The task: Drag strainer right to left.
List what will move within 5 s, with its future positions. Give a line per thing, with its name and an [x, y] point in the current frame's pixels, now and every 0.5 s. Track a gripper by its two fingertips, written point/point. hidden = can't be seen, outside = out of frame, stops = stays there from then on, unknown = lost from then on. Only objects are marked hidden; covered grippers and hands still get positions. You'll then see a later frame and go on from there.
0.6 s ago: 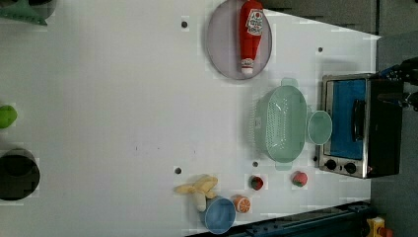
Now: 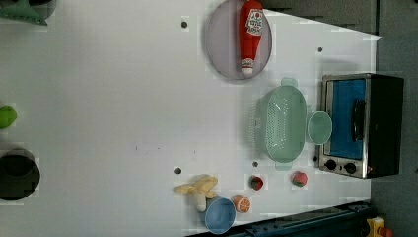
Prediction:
green strainer: [281, 124] [281, 124] [281, 124] [281, 124] [274, 124] [263, 123] [252, 123] [232, 126] [218, 125] [203, 121] [183, 121]
black robot gripper: outside outside [294, 117]/[303, 143] [275, 112]/[276, 139] [262, 114]/[260, 141] [250, 114]/[249, 142] [238, 115]/[238, 142] [216, 118]/[216, 146] [201, 113]/[200, 142] [185, 106]/[184, 136] [163, 109]/[164, 140]

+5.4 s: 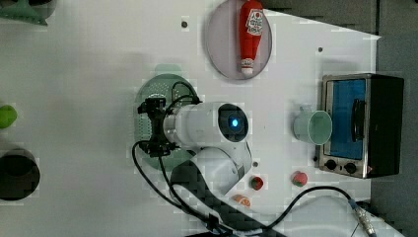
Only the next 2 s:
black robot gripper: [145, 111]/[146, 142] [141, 112]/[144, 144] [179, 110]/[188, 144] [314, 76]/[319, 113] [385, 58]/[387, 98]

